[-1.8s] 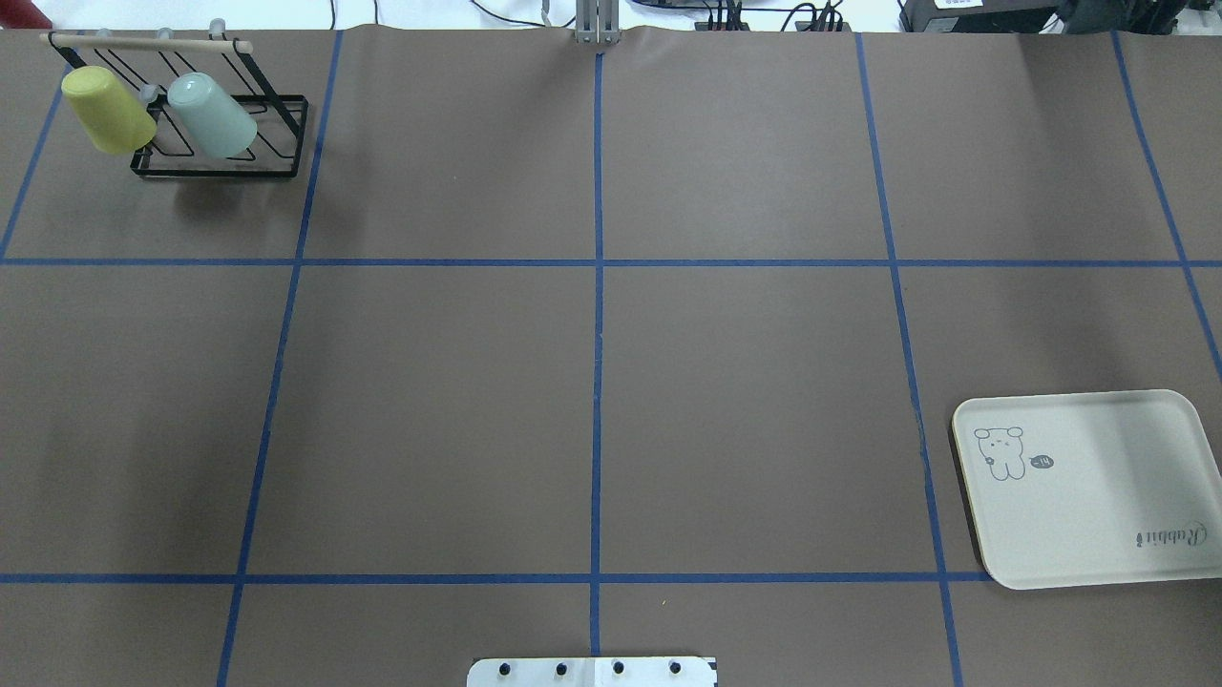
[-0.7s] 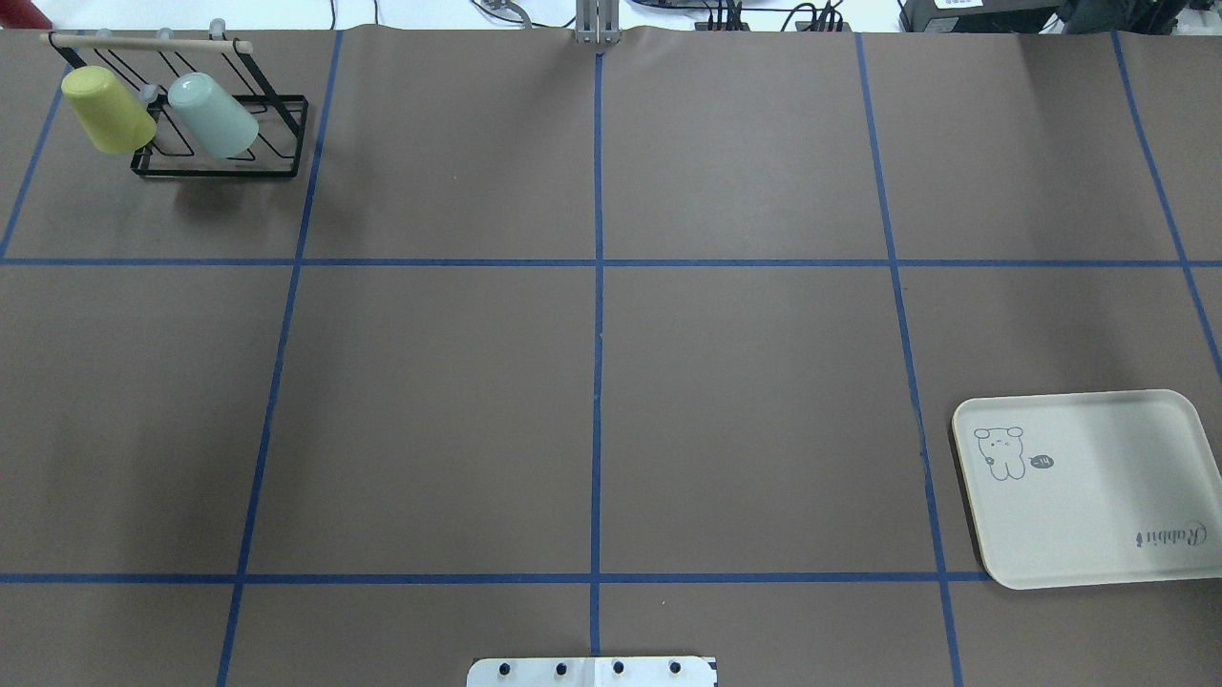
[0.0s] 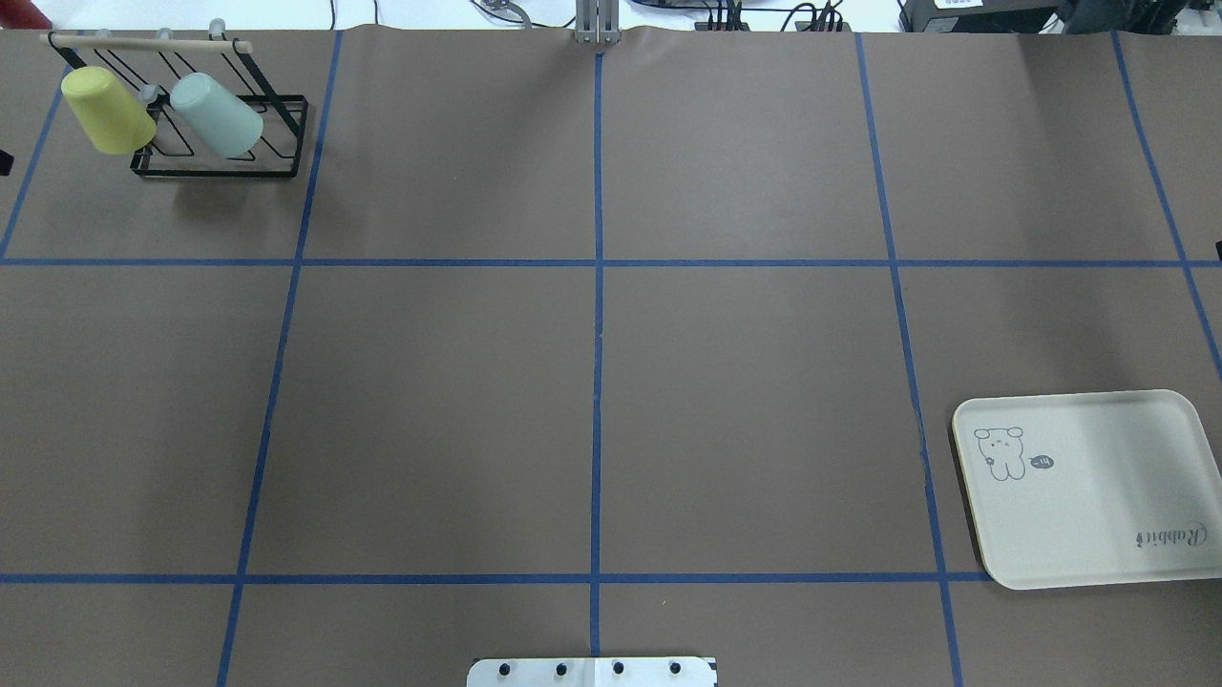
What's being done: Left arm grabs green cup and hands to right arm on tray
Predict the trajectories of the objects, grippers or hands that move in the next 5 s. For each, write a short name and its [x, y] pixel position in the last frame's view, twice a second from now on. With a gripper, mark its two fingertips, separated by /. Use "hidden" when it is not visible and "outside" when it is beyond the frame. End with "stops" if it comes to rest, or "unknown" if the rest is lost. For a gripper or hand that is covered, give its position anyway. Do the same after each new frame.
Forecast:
pale green cup: [214, 115] [214, 115] [214, 115] [214, 115] [214, 115] [214, 115] [214, 115] [214, 115] [212, 111] [208, 98] [203, 86]
robot's left gripper: outside/[16, 171] [94, 150]/[172, 157] [141, 113]/[217, 122] [162, 116]/[236, 124] [170, 118]/[243, 126] [175, 113]/[248, 122] [172, 112]/[243, 121] [177, 105]/[240, 113] [177, 95]/[241, 104] [182, 89]/[233, 97] [172, 64]/[225, 72]

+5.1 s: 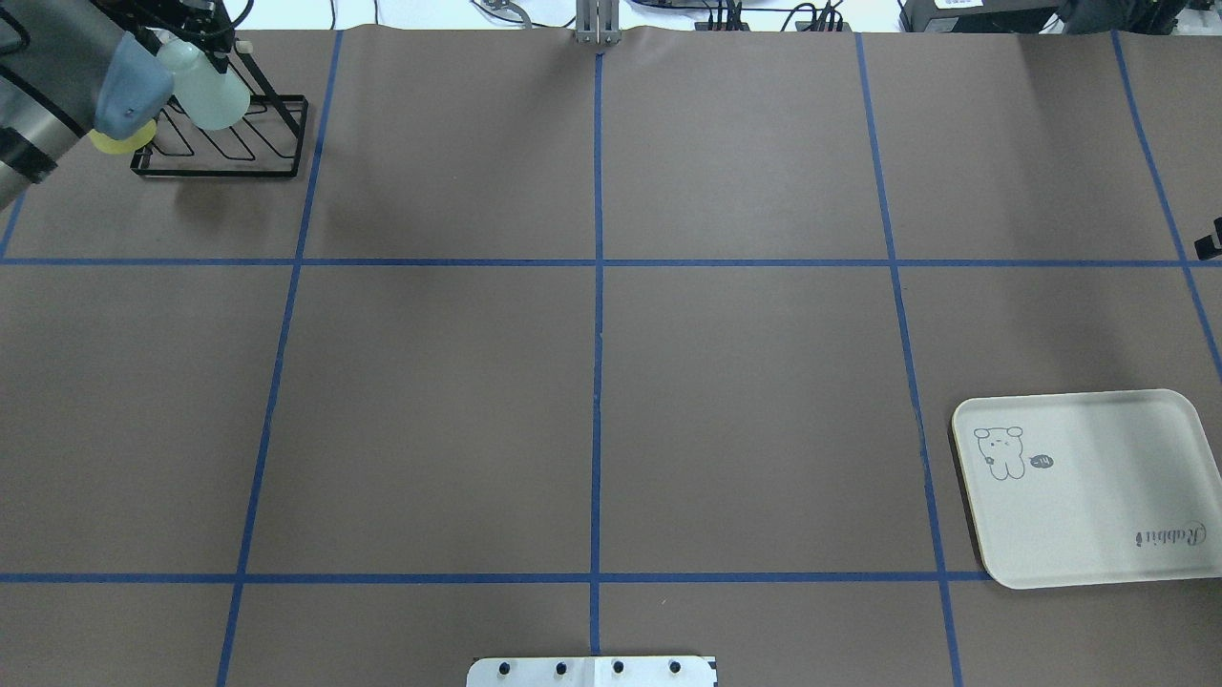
pale green cup: [202, 84] [282, 116] [361, 148] [441, 180] [543, 196] [601, 195] [599, 195] [614, 206] [649, 224] [678, 230] [698, 243]
robot's left gripper: [167, 63]/[221, 71] [142, 60]/[202, 68] [217, 106]/[278, 96] [395, 179]/[449, 147] [510, 211]/[554, 160] [561, 214]/[596, 147] [558, 225]/[579, 149] [583, 241]/[595, 161] [618, 264]/[628, 183] [642, 269]/[651, 187] [658, 274]/[668, 194]
robot's right gripper: [1199, 253]/outside [1188, 237]/outside [1110, 197]/[1175, 192] [985, 194]/[1044, 198] [859, 190]/[908, 215] [768, 195]/[802, 242] [741, 217]/[752, 280] [729, 224]/[725, 295] [723, 234]/[710, 306] [721, 254]/[705, 318] [720, 278]/[707, 322]

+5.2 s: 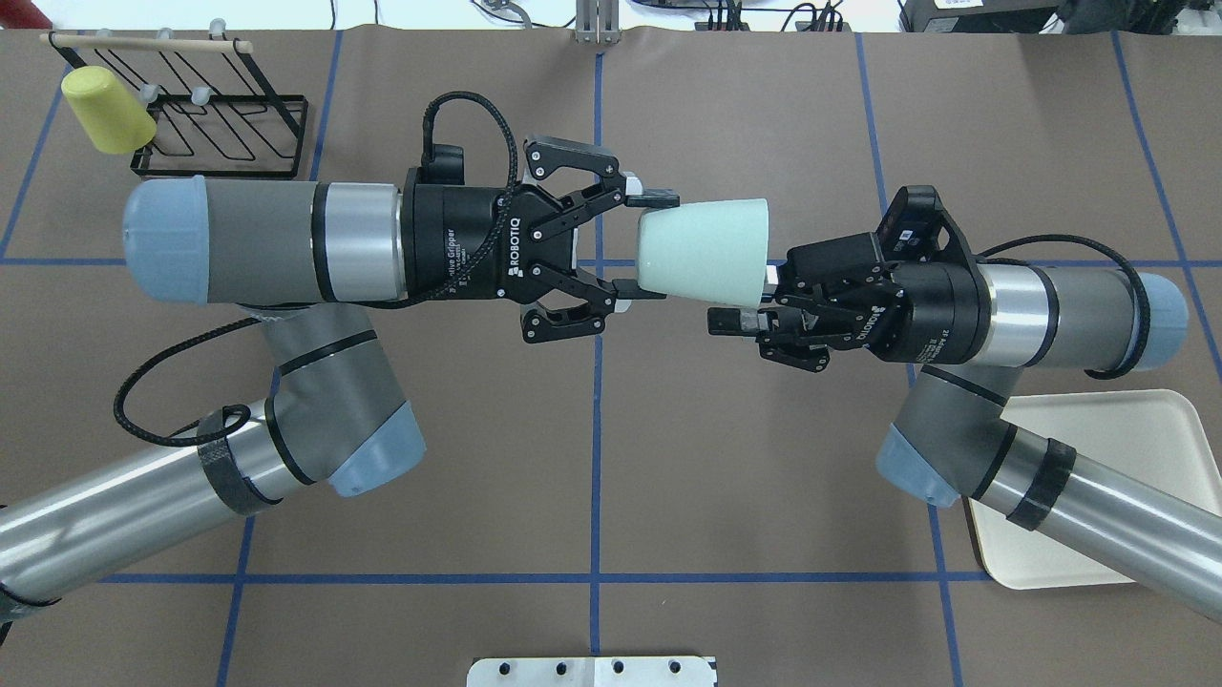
pale green cup: [705, 252] [716, 270] [725, 276] [746, 286] [840, 337] [916, 388] [1024, 362] [1089, 376] [1132, 411] [1122, 454] [1119, 460]
robot's left gripper: [666, 283]/[677, 204] [676, 301]/[687, 222] [673, 313]/[686, 217] [660, 313]/[675, 201] [623, 282]/[638, 178] [591, 266]/[617, 171] stops
robot's right gripper: [720, 286]/[709, 319] [723, 286]/[713, 314] [725, 303]/[724, 307] [746, 313]/[744, 317] [838, 357]/[837, 360] [925, 401]/[925, 402] [1033, 362]/[1034, 364] [1132, 384]/[1134, 385] [1153, 422]/[1155, 423] [1143, 468]/[1146, 469] [1143, 474]/[1146, 475]

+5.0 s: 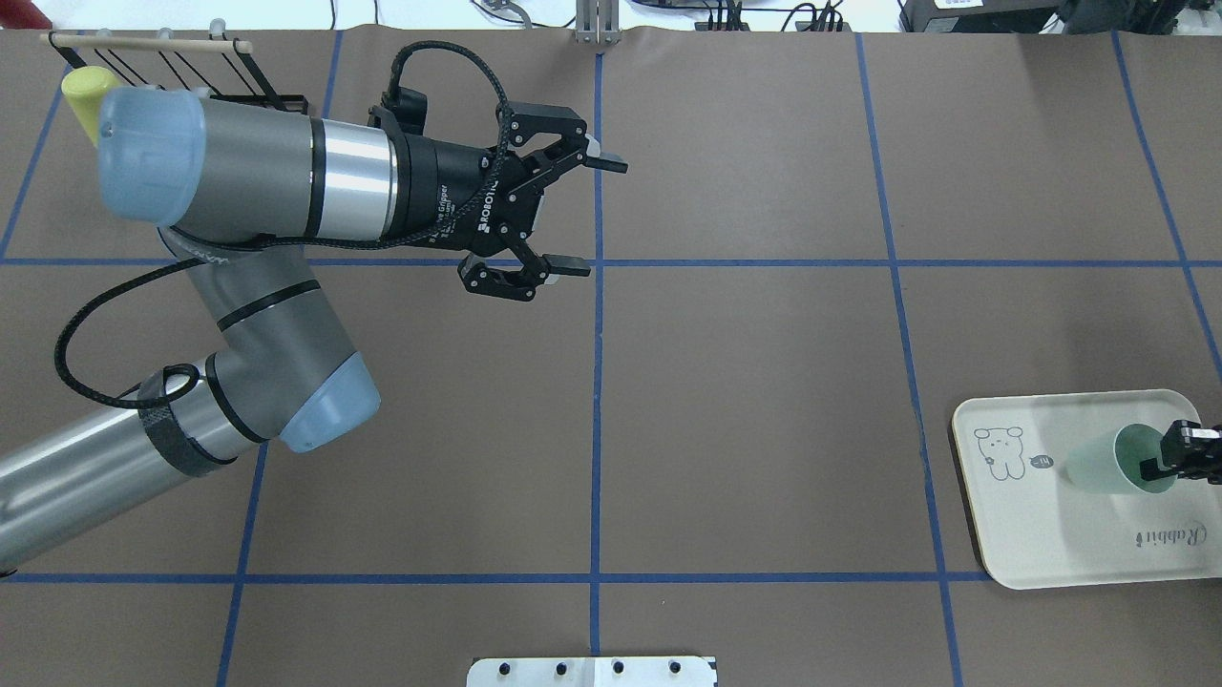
robot's left gripper: [589, 262]/[622, 169] [591, 262]/[624, 169] [589, 253]/[622, 158] [411, 188]/[445, 103] [121, 154]/[159, 100] outside outside outside outside outside outside
robot's right gripper: [1143, 474]/[1145, 475] [1137, 472]/[1156, 479] [1153, 448]/[1214, 474] [1198, 365]/outside outside outside outside outside outside outside outside

